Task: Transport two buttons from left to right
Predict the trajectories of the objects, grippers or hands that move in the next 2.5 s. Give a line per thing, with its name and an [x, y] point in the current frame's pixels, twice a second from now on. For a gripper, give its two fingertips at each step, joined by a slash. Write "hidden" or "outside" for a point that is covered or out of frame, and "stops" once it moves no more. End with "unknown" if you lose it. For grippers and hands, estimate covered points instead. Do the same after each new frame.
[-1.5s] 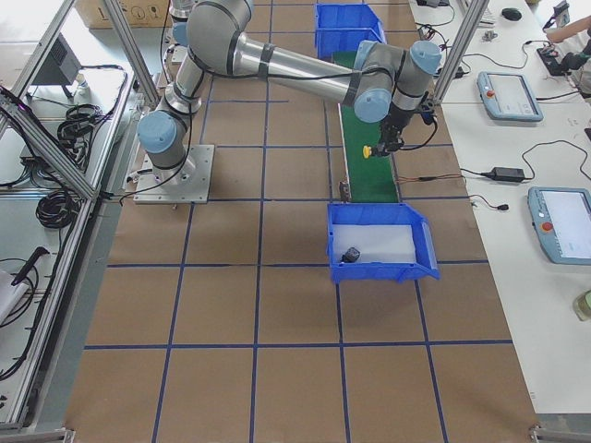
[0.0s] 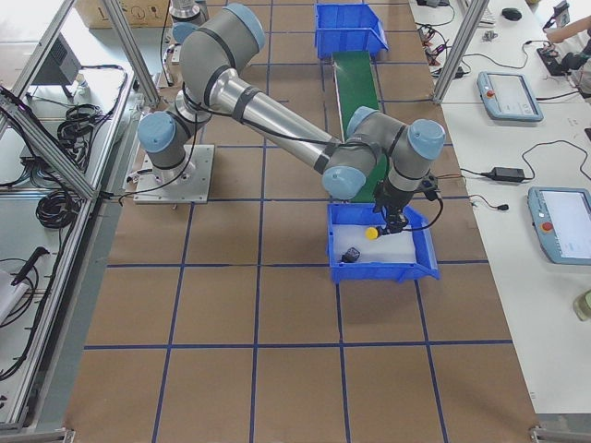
robot gripper: [386, 234]/[384, 228] [381, 193]/[380, 185] [370, 150]/[369, 140] [348, 100]/[346, 91] [333, 75]/[332, 67] [329, 80]/[329, 72]

